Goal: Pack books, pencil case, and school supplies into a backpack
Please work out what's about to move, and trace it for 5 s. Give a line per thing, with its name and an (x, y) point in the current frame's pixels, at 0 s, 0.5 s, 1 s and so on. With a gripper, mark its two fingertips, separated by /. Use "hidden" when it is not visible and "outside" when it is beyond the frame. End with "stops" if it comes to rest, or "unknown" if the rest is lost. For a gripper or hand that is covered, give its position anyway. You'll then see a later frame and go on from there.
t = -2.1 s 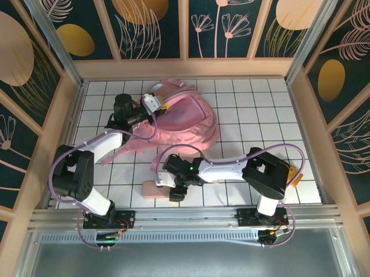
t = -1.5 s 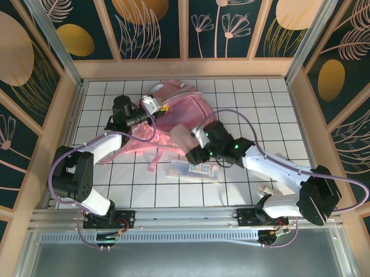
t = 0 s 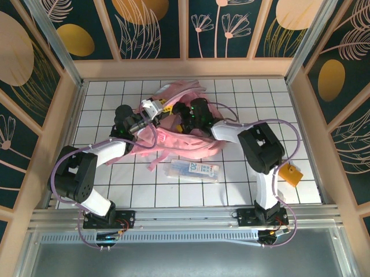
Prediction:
pink backpack: (178, 122) (180, 124) (181, 124) (181, 124) (180, 124) (176, 123) (172, 122) (168, 120) stops
robot's left gripper: (171, 103)/(172, 105) (173, 104)/(174, 107) (172, 105)/(174, 108) (172, 105)/(173, 107) (169, 102)/(171, 104) (158, 97)/(159, 99) (145, 94)/(147, 95) (143, 94)/(145, 95) (143, 95)/(145, 96) stops
robot's right gripper: (168, 108)/(175, 122) (175, 119)/(177, 123) (164, 117)/(164, 119) (168, 111)/(170, 115) (187, 119)/(193, 119) (196, 153)/(210, 152) (184, 173)/(191, 156) (199, 178)/(203, 159) (202, 181)/(203, 162) (200, 177)/(202, 162) (198, 185)/(200, 172)

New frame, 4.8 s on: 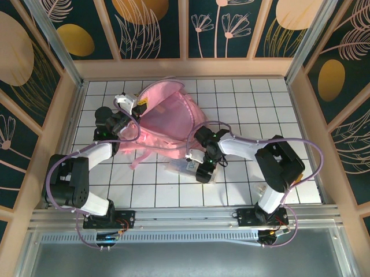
clear plastic pen box: (193, 169) (190, 180) (188, 189) (188, 189) (187, 190) (186, 190) (180, 189) (176, 160) (170, 133) (161, 124) (159, 126)
robot's left gripper: (145, 96)/(146, 98) (145, 97)/(147, 99) (146, 99)/(148, 100) (146, 100)/(148, 101) (147, 101)/(148, 103) (147, 102)/(148, 104) (147, 102)/(149, 104) (150, 105)/(152, 107) (157, 109)/(158, 111) stops
robot's right gripper: (198, 179)/(201, 165) (196, 188)/(198, 175) (189, 177)/(191, 162) (188, 180)/(197, 170) (187, 190)/(198, 180) (190, 188)/(193, 186) (186, 187)/(186, 187) (185, 139)/(185, 139) (173, 121)/(173, 121) (161, 122)/(162, 125) (187, 112)/(192, 123)

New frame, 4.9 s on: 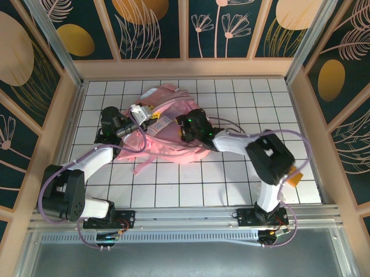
robot's left gripper: (159, 110)/(160, 112) (160, 114)/(162, 116) (161, 120)/(169, 139) (118, 141)/(132, 134) (123, 143)/(128, 134) (126, 140)/(130, 132) (124, 145)/(125, 142) (129, 144)/(130, 143) (128, 138)/(132, 132) (133, 138)/(136, 134) (137, 136)/(139, 133)
robot's right gripper: (176, 118)/(178, 127) (234, 108)/(246, 124) (199, 108)/(213, 105) (155, 136)/(161, 129) (145, 146)/(154, 141) (137, 134)/(143, 130) (136, 134)/(141, 129) (135, 138)/(137, 136) (137, 143)/(143, 138) (145, 134)/(150, 131) (141, 140)/(149, 136)

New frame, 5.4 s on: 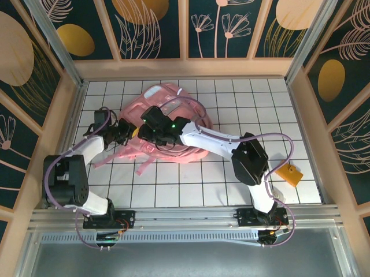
robot's right gripper: (139, 133)/(148, 135) (134, 132)/(141, 136) (140, 133)/(145, 136) (147, 137)/(147, 137) (152, 138)/(157, 140) (132, 136)/(140, 139) (142, 135)/(146, 136) (150, 136)/(150, 136) (169, 141)/(169, 141) (166, 138)/(174, 139) (161, 143)/(169, 145)

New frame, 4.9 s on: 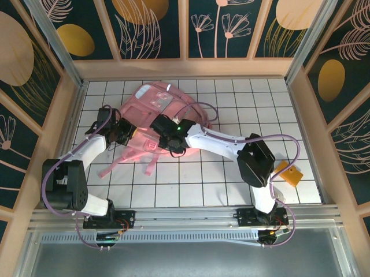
pink backpack: (164, 119) (164, 119) (164, 119) (164, 119) (170, 122) (172, 124) (172, 123) (171, 122) (170, 122) (168, 123) (166, 123)
robot's left gripper: (135, 130)/(135, 130) (135, 131)/(135, 131) (135, 131)/(135, 131) (134, 130)/(134, 130) (137, 116)/(138, 116) (135, 120)/(140, 115) (147, 135)/(147, 135) (143, 125)/(143, 124) (135, 126)/(140, 121) (144, 147)/(149, 142) (140, 136)/(145, 130)
robot's right gripper: (162, 142)/(170, 144) (159, 147)/(165, 149) (162, 147)/(162, 147) (174, 145)/(174, 145) (172, 137)/(172, 137) (161, 141)/(161, 141) (158, 142)/(158, 142) (172, 140)/(172, 140) (181, 141)/(181, 141) (162, 141)/(162, 141) (154, 146)/(154, 146)

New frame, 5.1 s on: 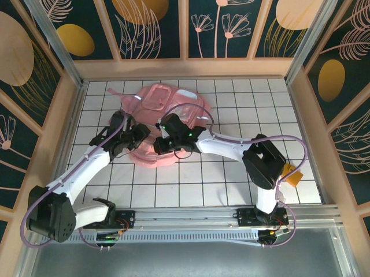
pink backpack: (166, 123) (166, 123) (165, 123) (165, 123) (164, 123) (158, 123) (154, 122) (159, 124) (162, 126) stops
robot's left gripper: (143, 137)/(148, 132) (147, 139)/(151, 135) (143, 142)/(147, 137) (142, 146)/(147, 141) (143, 141)/(143, 141) (127, 137)/(127, 137) (129, 135)/(129, 135) (135, 141)/(135, 141) (142, 126)/(149, 123) (147, 125)/(152, 136) (148, 126)/(149, 137)
robot's right gripper: (153, 146)/(153, 146) (152, 146)/(152, 146) (150, 146)/(150, 146) (149, 146)/(149, 146) (152, 146)/(152, 146) (176, 135)/(176, 135) (184, 124)/(184, 124) (199, 118)/(203, 118) (188, 132)/(192, 126) (181, 147)/(181, 138) (177, 144)/(178, 135)

